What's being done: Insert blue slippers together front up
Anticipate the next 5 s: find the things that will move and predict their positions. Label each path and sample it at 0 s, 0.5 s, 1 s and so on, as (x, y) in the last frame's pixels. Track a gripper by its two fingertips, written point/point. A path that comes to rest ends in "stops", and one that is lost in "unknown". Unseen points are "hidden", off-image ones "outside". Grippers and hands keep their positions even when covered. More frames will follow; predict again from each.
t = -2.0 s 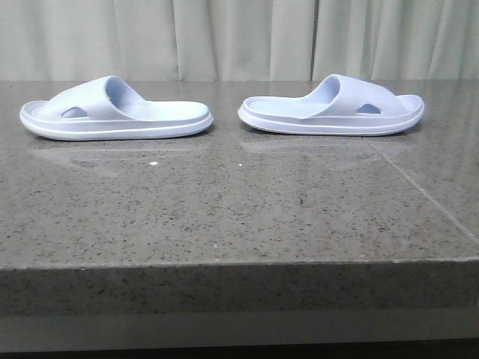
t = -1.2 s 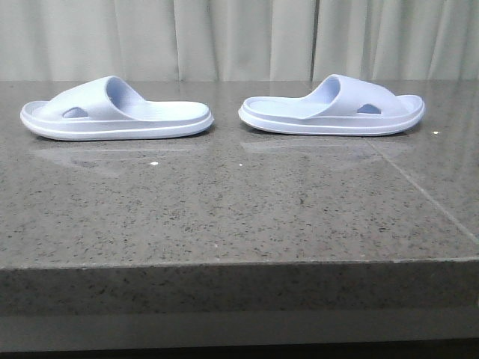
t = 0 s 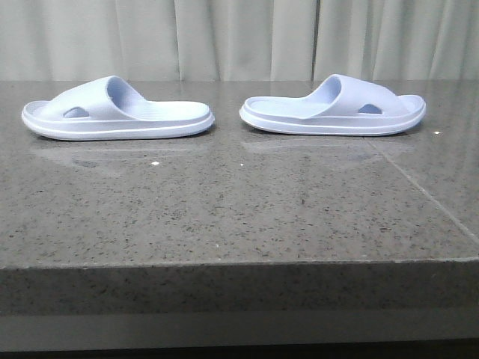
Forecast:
pale blue slipper: (115, 114) (115, 114) (115, 114) (115, 114) (115, 114) (115, 114) (114, 113) (114, 112) (115, 113) (121, 113) (131, 109)
left gripper: outside outside outside outside outside outside (22, 97)/(0, 127) (33, 104)/(4, 129) (49, 99)/(23, 122) (58, 102)/(35, 119) (61, 107)/(47, 116)

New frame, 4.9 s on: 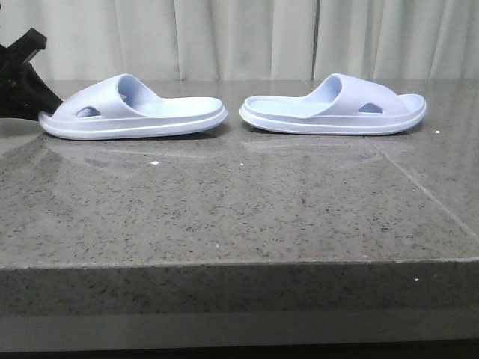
pale blue slipper: (131, 111) (129, 99) (128, 87) (126, 85) (126, 87) (126, 88) (126, 88) (126, 88) (126, 88) (126, 88) (135, 88)
pale blue slipper: (335, 110) (335, 110) (335, 110) (335, 110) (335, 110) (335, 110) (335, 110) (335, 110) (327, 108) (341, 105) (332, 63)
left gripper: (61, 109)/(48, 118) (57, 97)/(45, 108) (53, 85)/(42, 97) (51, 79)/(40, 93) (51, 81)/(40, 93) (51, 81)/(40, 94) (51, 81)/(40, 94) (51, 81)/(40, 94) (51, 81)/(40, 94) (51, 81)/(40, 94) (61, 79)/(51, 93)
right gripper: outside outside outside outside outside (454, 76)/(478, 96) (426, 86)/(453, 104) (405, 98)/(428, 114) (390, 96)/(406, 115) (406, 85)/(419, 103) (406, 47)/(415, 67)

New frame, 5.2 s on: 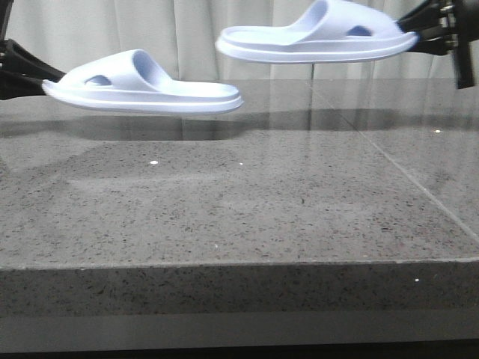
pale blue slipper: (141, 87) (160, 78) (171, 92) (182, 101) (185, 103) (191, 97) (190, 102) (186, 110) (183, 119) stops
pale blue slipper: (320, 37) (259, 54) (235, 66) (225, 75) (224, 77) (238, 68) (239, 72) (234, 80) (230, 88) stops
left gripper: (67, 79)/(57, 92) (86, 70)/(77, 84) (102, 73)/(93, 85) (119, 76)/(108, 86) (123, 78)/(112, 88) (123, 78)/(113, 89) (106, 78)/(97, 90) (83, 79)/(76, 89) (59, 80)/(54, 89) outside outside
right gripper: (398, 26)/(406, 48) (327, 40)/(339, 58) (300, 47)/(313, 63) (289, 52)/(303, 68) (289, 56)/(302, 71) (298, 45)/(291, 80) (323, 47)/(316, 79) (353, 55)/(352, 76) (382, 63)/(389, 72) outside outside

